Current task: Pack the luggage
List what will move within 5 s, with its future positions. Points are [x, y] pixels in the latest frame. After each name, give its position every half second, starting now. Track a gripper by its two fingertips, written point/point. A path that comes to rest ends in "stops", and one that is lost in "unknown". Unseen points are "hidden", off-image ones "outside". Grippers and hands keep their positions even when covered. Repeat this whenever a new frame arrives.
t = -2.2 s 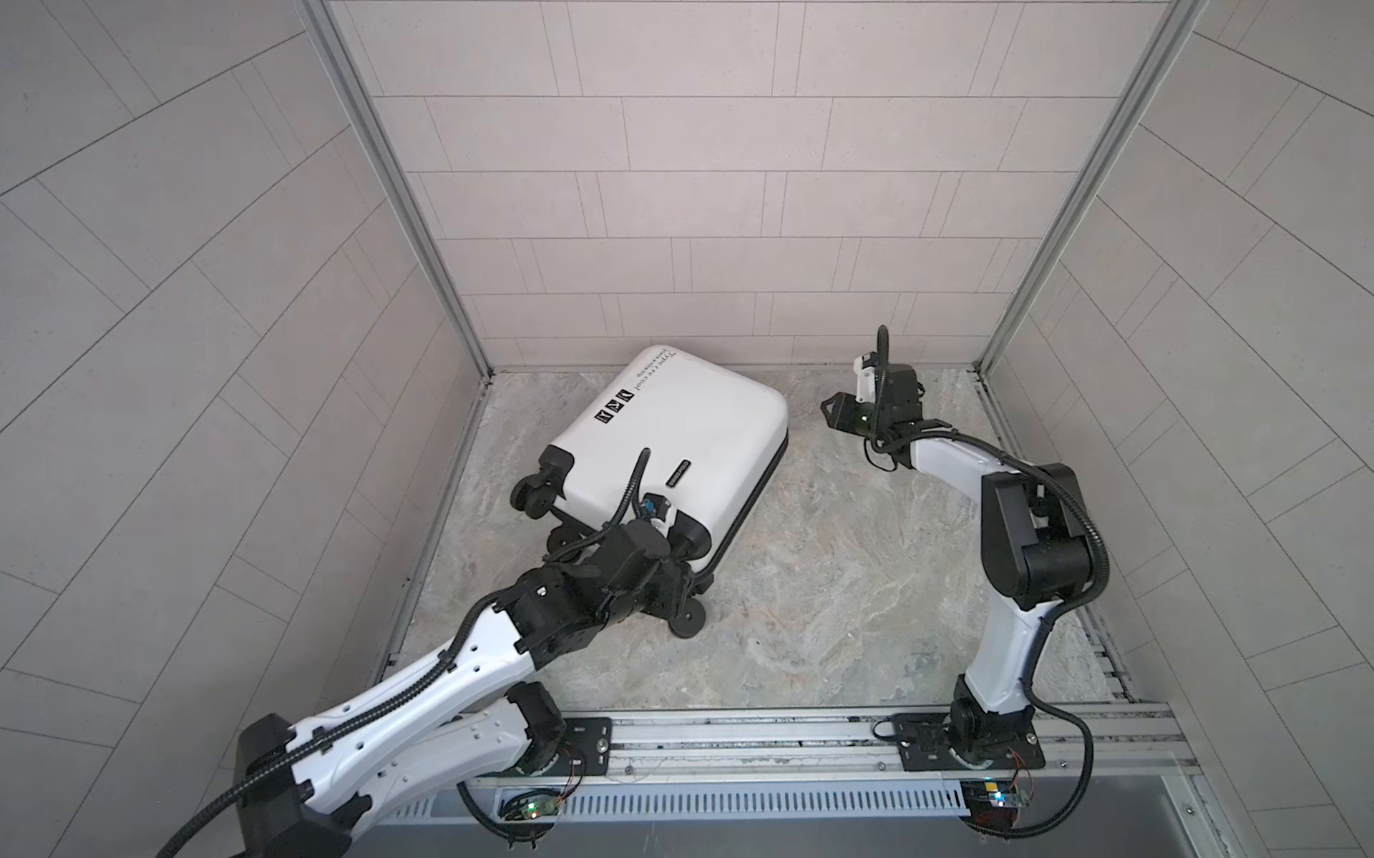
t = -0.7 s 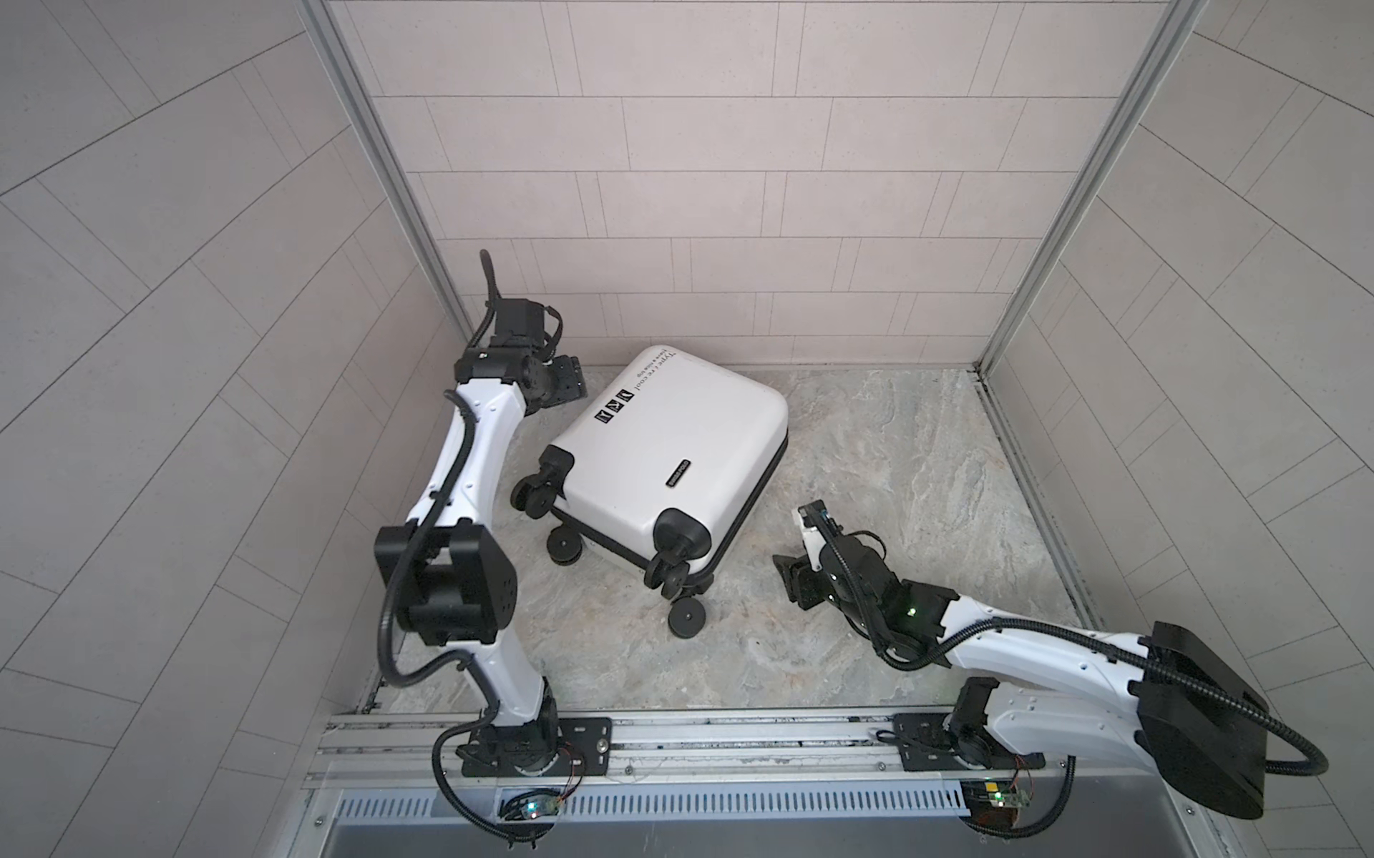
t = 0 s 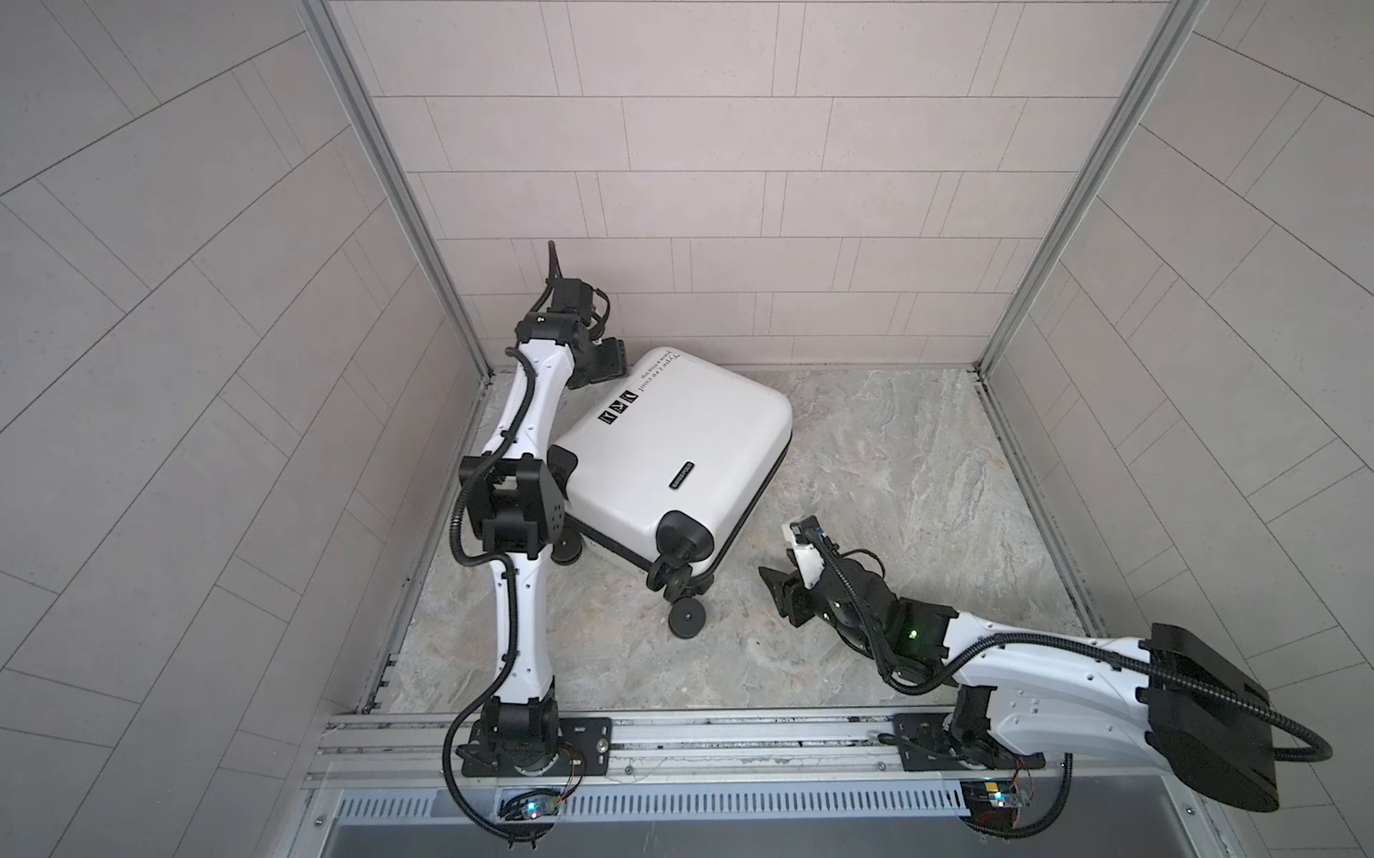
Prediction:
white hard-shell suitcase: [668, 474] [712, 502] [730, 513] [730, 513] [730, 513] [730, 513] [716, 487] [709, 473] [704, 464] [711, 457] [728, 457]
left gripper: [627, 373]/[623, 347] [691, 398]/[684, 374] [716, 383]/[712, 352] [746, 494]/[747, 463] [821, 699]/[824, 671] [774, 734]/[774, 708] [691, 646]/[691, 617] [666, 598]/[663, 575] [654, 568]/[649, 551] [650, 536]/[648, 519] [655, 519]/[650, 502]
right gripper: [779, 607]/[758, 568] [801, 628]/[776, 587] [835, 615]/[813, 567] [850, 531]/[841, 489] [860, 443]/[861, 416] [840, 411]/[837, 392] [831, 426]/[827, 410] [827, 459]/[824, 441] [821, 489]/[822, 468] [818, 511]/[822, 491] [811, 549]/[818, 528]

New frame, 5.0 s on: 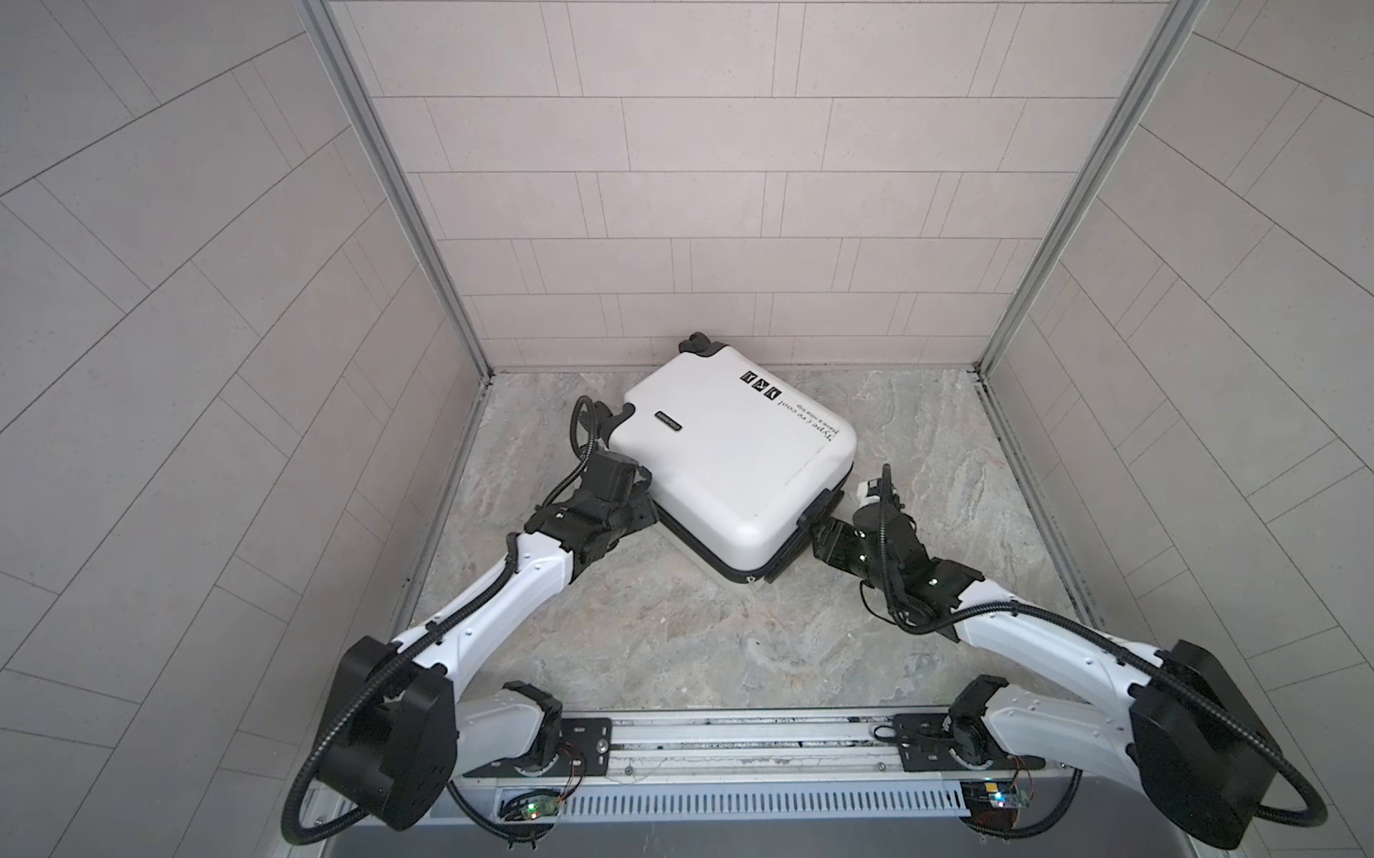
white hard-shell suitcase: [728, 457] [728, 457] [728, 456] [726, 456] [729, 459] [750, 461] [763, 461] [763, 461] [764, 461] [765, 456] [769, 446]
left gripper: [655, 519]/[650, 502] [653, 515]/[648, 498] [649, 509]/[644, 492] [642, 502]/[638, 485] [640, 480]/[636, 461] [660, 459]/[656, 439] [676, 475]/[672, 456] [683, 512]/[680, 494] [691, 549]/[688, 532] [701, 558]/[699, 541] [712, 546]/[712, 529]
right gripper: [811, 549]/[818, 528] [848, 506]/[850, 478] [827, 441]/[823, 421] [813, 413]/[803, 396] [814, 454]/[800, 431] [829, 477]/[816, 451] [838, 496]/[827, 471] [838, 526]/[829, 503] [839, 556]/[830, 534] [836, 559]/[829, 539] [834, 541]/[828, 523]

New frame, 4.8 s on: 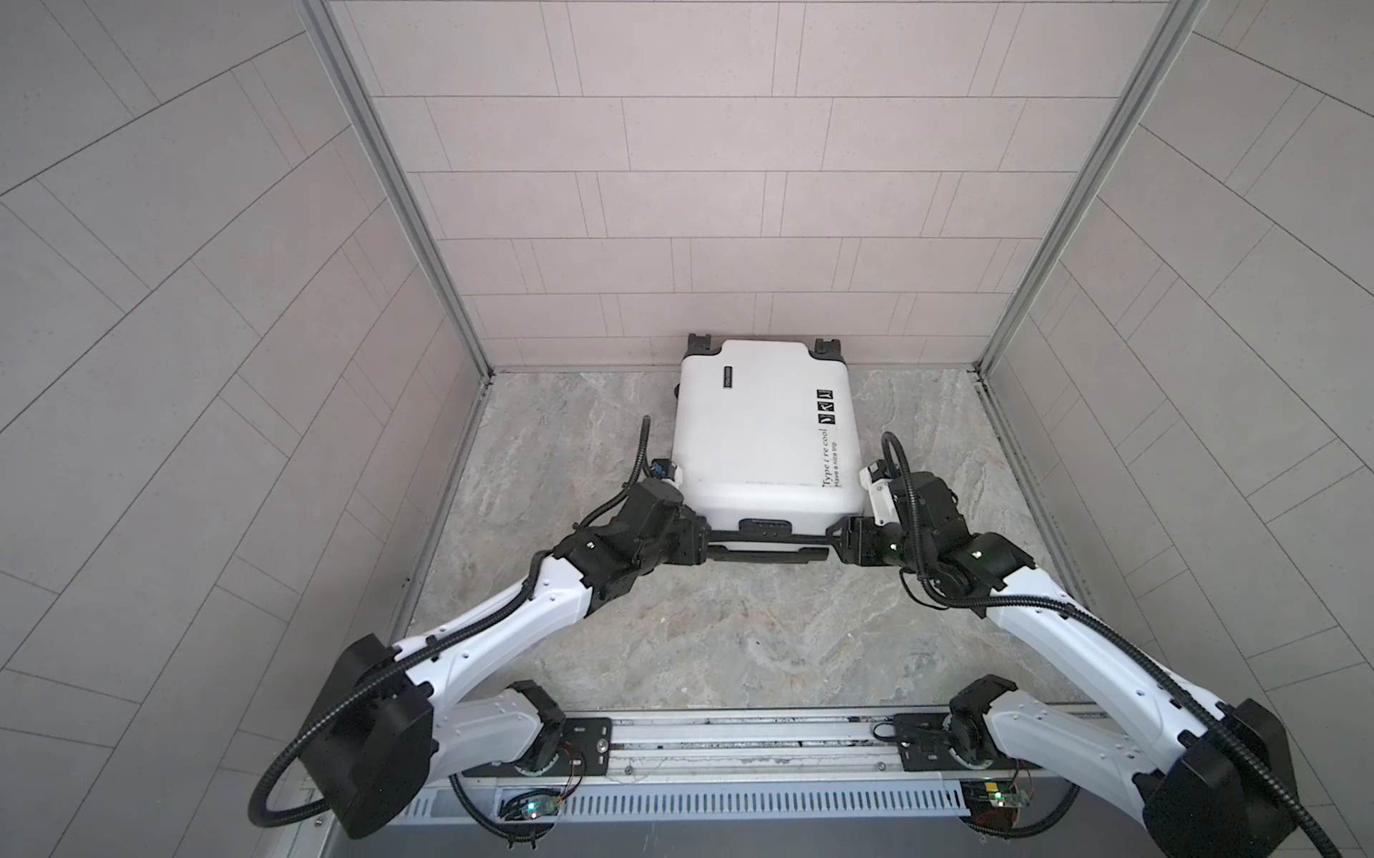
left gripper: [708, 551]/[708, 534] [716, 538]/[716, 521] [697, 561]/[700, 539] [683, 576]/[691, 548] [684, 558]/[693, 536] [685, 544]/[694, 528] [686, 543]/[694, 529] [679, 551]/[686, 531] stops
right gripper: [833, 549]/[827, 530] [836, 528]/[832, 510] [846, 529]/[840, 510] [854, 532]/[846, 513] [853, 532]/[845, 513] [852, 531]/[843, 513] [850, 530]/[842, 513] [860, 521]/[852, 503] [881, 506]/[875, 487] [879, 502]/[876, 486] [870, 502]/[871, 486]

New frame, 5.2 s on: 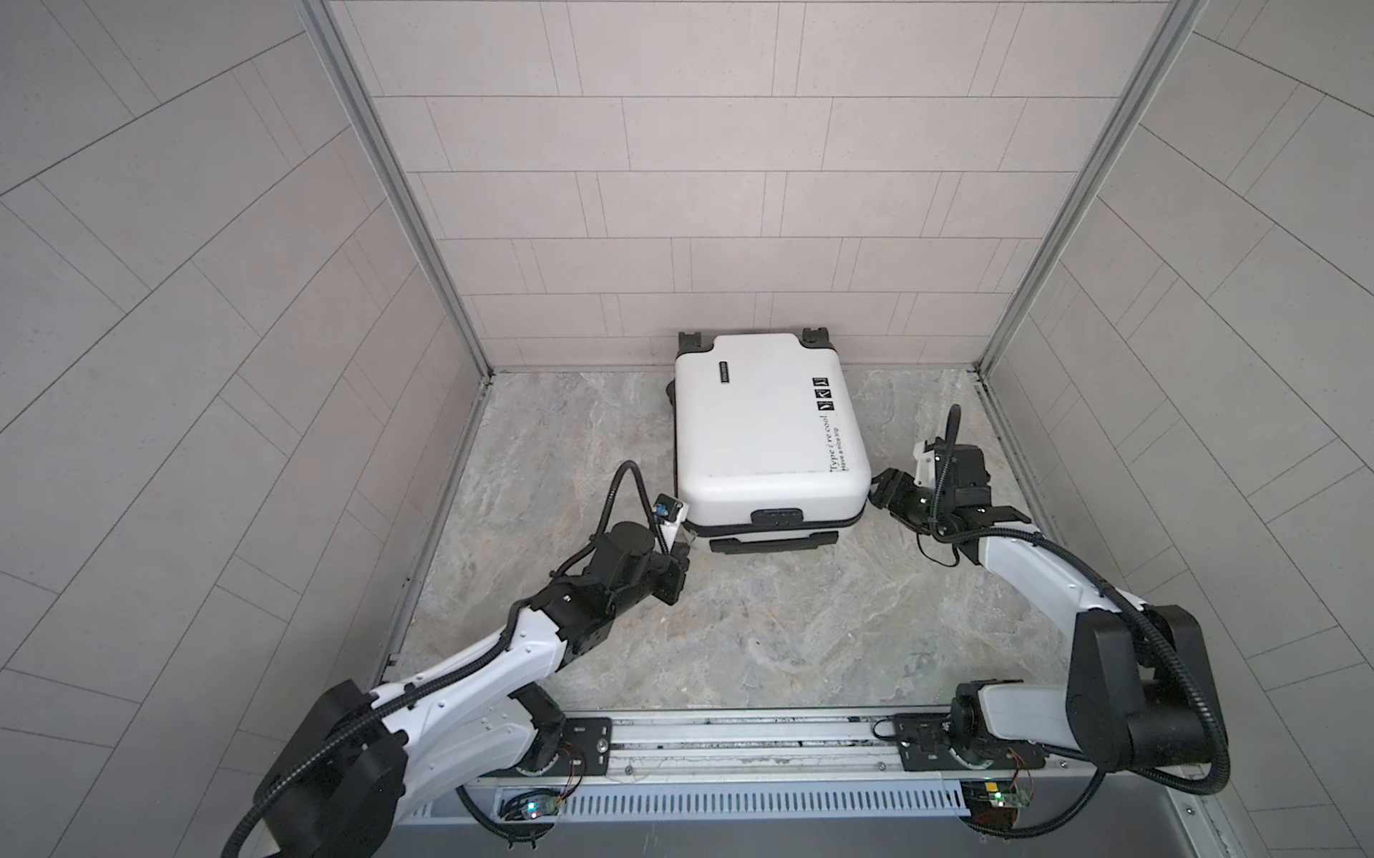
white hard-shell suitcase: [766, 442] [765, 442] [750, 450] [740, 458] stops
left gripper: [683, 564]/[689, 545] [713, 574]/[717, 553] [765, 581]/[767, 560] [806, 585]/[804, 563] [801, 595]/[799, 571] [779, 610]/[780, 582] [756, 624]/[760, 593] [756, 613]/[759, 584] [757, 594]/[755, 572] [754, 580]/[749, 566] [752, 574]/[744, 564]
right gripper: [869, 500]/[872, 485] [868, 500]/[870, 483] [859, 503]/[862, 485] [853, 506]/[857, 488] [847, 527]/[847, 507] [840, 557]/[834, 535] [832, 588]/[820, 563] [824, 577]/[811, 553] [819, 566]/[806, 544] [815, 561]/[804, 541] [809, 554]/[800, 536]

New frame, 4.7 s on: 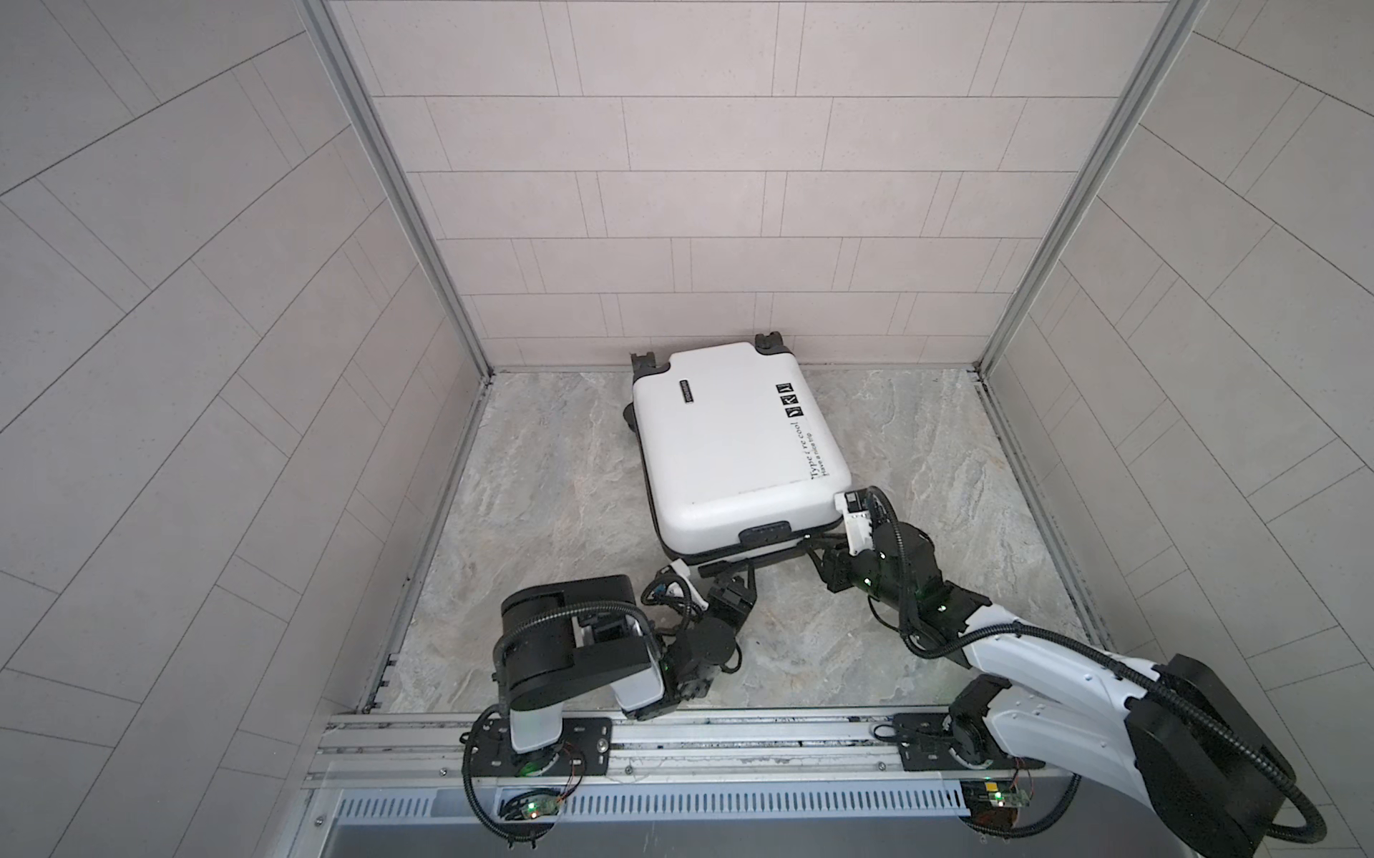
left gripper: [754, 577]/[747, 564] [751, 573]/[743, 564] [749, 565]/[740, 557] [749, 549]/[739, 543] [749, 553]/[736, 547] [747, 553]/[734, 547] [745, 558]/[732, 551] [743, 560]/[730, 554] [742, 562]/[729, 556] [741, 559]/[726, 556] [773, 554]/[740, 549]
right gripper: [814, 560]/[803, 541] [807, 551]/[799, 534] [801, 560]/[793, 544] [801, 549]/[794, 532] [799, 547]/[790, 532] [797, 545]/[788, 526] [816, 549]/[805, 523] [840, 538]/[831, 514] [844, 519]/[835, 497] [848, 515]/[837, 493] [862, 513]/[855, 485]

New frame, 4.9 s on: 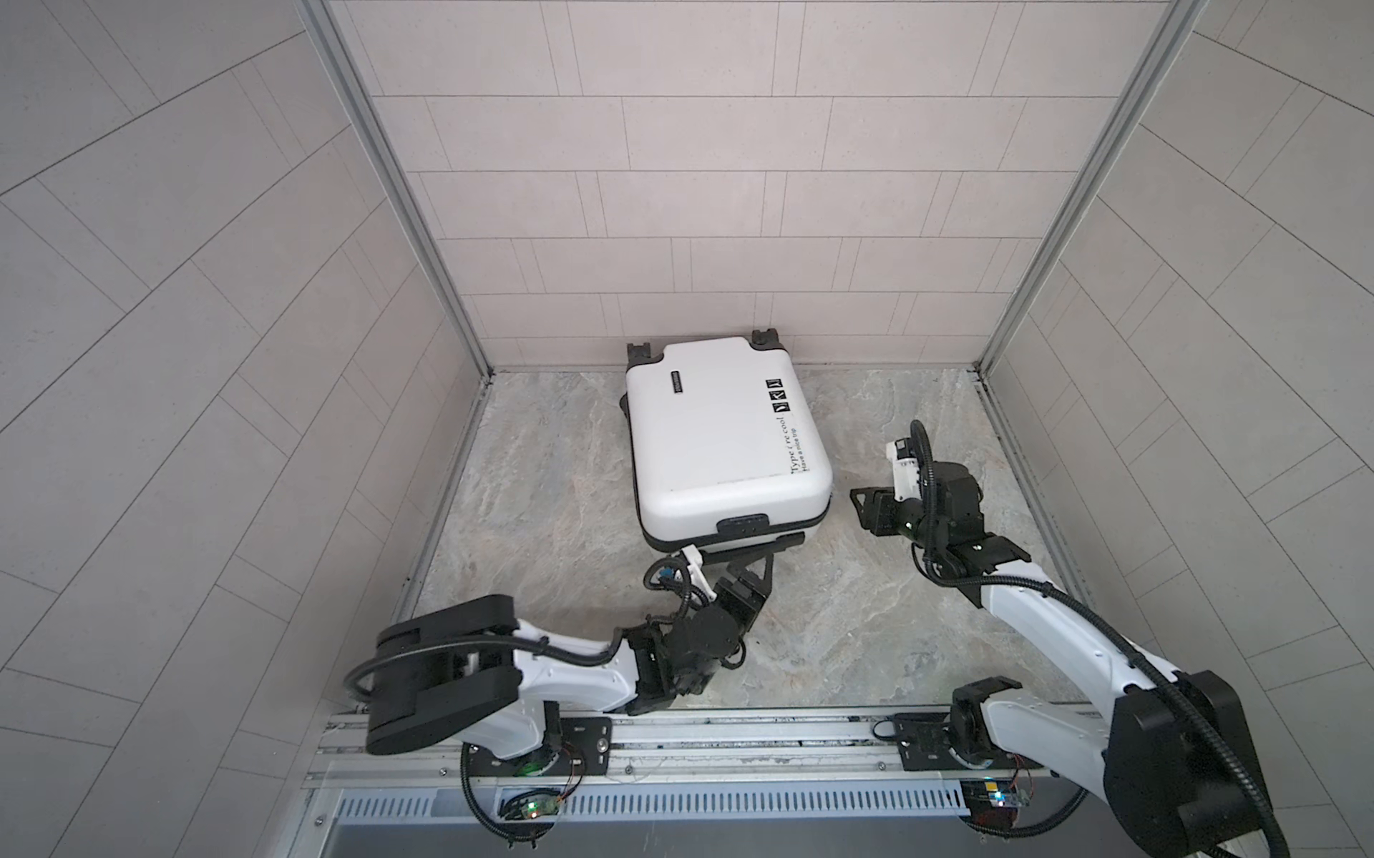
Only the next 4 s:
left gripper: [771, 556]/[739, 560] [790, 541]/[749, 476] [605, 479]/[537, 497] [567, 482]/[491, 512] [588, 495]/[516, 512] [585, 478]/[512, 496] stops
right gripper: [859, 517]/[850, 491] [882, 485]/[887, 444] [892, 475]/[900, 444] [896, 480]/[947, 474] [891, 490]/[973, 499] stops

